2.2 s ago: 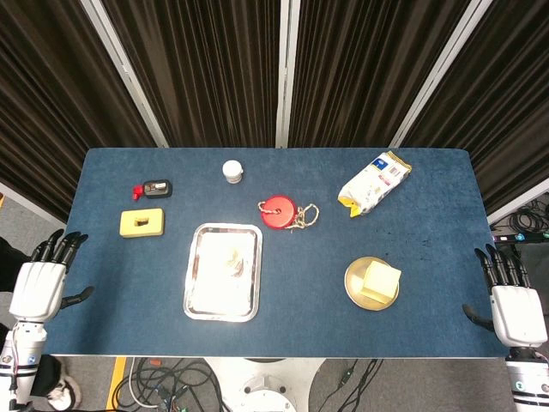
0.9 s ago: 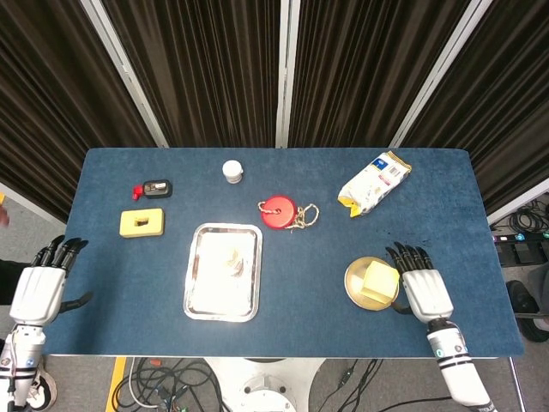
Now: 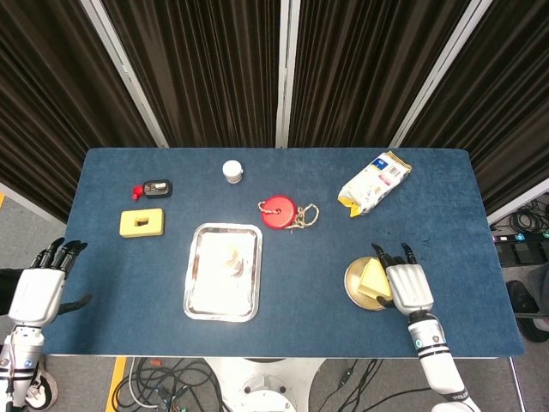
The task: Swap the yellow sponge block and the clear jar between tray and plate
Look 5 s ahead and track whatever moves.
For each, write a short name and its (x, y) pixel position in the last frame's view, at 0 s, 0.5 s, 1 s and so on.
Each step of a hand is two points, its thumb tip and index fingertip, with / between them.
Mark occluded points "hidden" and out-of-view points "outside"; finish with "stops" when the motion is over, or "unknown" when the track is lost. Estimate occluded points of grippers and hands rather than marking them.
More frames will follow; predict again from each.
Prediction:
yellow sponge block: (377, 280) (349, 278) (316, 286) (310, 291) stops
clear jar with brown contents: (226, 260) (226, 260) (226, 260) (226, 260) (226, 260) (226, 260) (226, 260) (231, 260) (267, 257) (288, 254) (296, 252)
left robot hand: (91, 296)/(88, 244) (90, 295)/(86, 242) (88, 295)/(83, 243) (92, 291)/(89, 238) (151, 282)/(161, 231) (194, 280)/(213, 232) (210, 279)/(230, 238) (225, 278)/(244, 245) (260, 275)/(282, 244) (282, 271)/(306, 242) (282, 267)/(309, 235)
right robot hand: (378, 299)/(373, 244) (353, 297)/(340, 243) (324, 305)/(299, 255) (326, 304)/(301, 252) (401, 281)/(401, 221) (441, 273)/(457, 210) (452, 272)/(473, 209) (460, 271)/(484, 208) (473, 270)/(504, 208) (487, 270)/(520, 211) (488, 270)/(521, 211)
human hand: outside (6, 229)/(16, 221) outside (16, 203)/(41, 215) outside outside outside outside outside outside outside

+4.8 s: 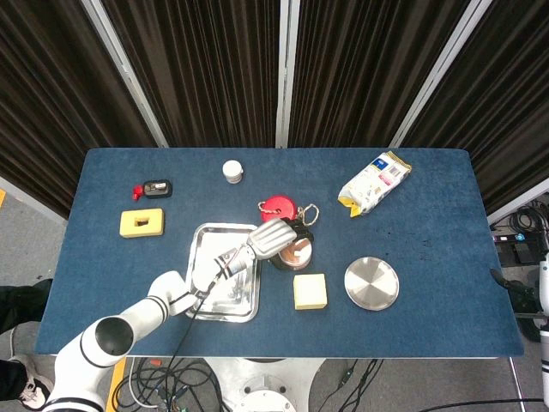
yellow sponge block: (310, 291) (310, 291) (310, 291) (310, 291) (310, 291) (308, 291) (302, 293) (235, 270) (229, 273) stops
left robot hand: (288, 268)/(312, 239) (274, 265)/(305, 229) (263, 300)/(301, 269) (281, 312)/(327, 299) (296, 308)/(334, 302) (297, 306)/(331, 298) (290, 308)/(321, 300) (223, 285)/(256, 266) (212, 286)/(252, 261) (158, 264)/(186, 223) (111, 276)/(120, 227)
right robot hand: (491, 270)/(524, 211) (484, 270)/(517, 210) (480, 270)/(516, 208) (486, 268)/(522, 209) (492, 269)/(528, 209) (496, 269)/(533, 209) (493, 268)/(529, 208) (478, 267)/(513, 205) (462, 269)/(490, 208) (416, 270)/(417, 209) (342, 270)/(320, 220)

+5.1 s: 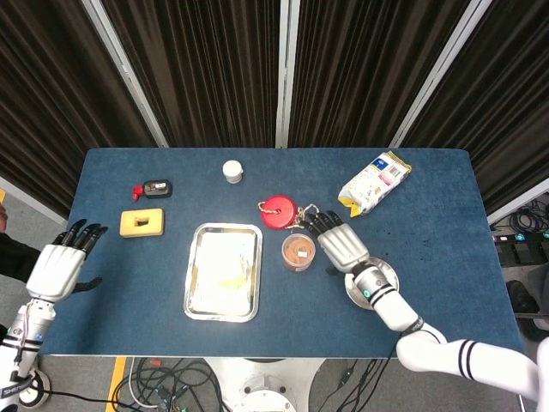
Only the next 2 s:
clear jar with brown contents: (298, 252) (298, 251) (321, 258) (361, 273) (372, 277)
right robot hand: (327, 270)/(301, 222) (311, 269)/(288, 228) (329, 275)/(311, 237) (369, 291)/(354, 251) (378, 295)/(365, 256)

